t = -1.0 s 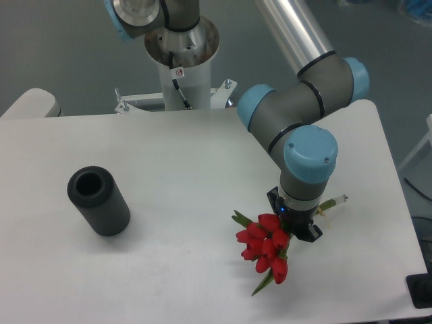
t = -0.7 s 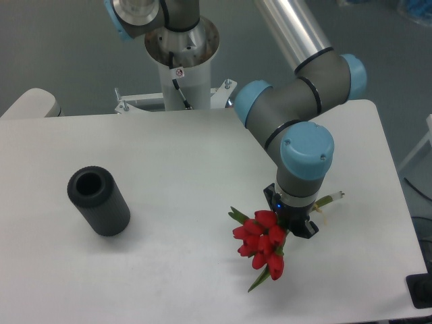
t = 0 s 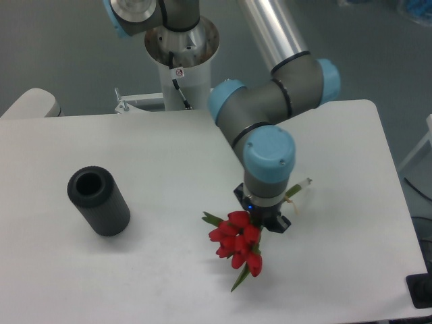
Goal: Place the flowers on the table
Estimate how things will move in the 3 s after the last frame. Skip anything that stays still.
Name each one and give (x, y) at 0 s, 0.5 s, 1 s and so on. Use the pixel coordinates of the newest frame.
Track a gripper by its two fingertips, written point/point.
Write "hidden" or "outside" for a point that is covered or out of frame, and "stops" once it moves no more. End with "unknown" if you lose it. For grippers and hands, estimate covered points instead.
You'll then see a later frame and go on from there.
red tulip bouquet: (252, 231) (223, 233) (215, 226) (214, 232) stops
gripper: (260, 225)/(258, 223) (230, 226)/(229, 225) (223, 220)/(219, 218) (238, 228)/(206, 210) (255, 233)/(225, 211) (290, 243)/(263, 215) (316, 257)/(291, 225)

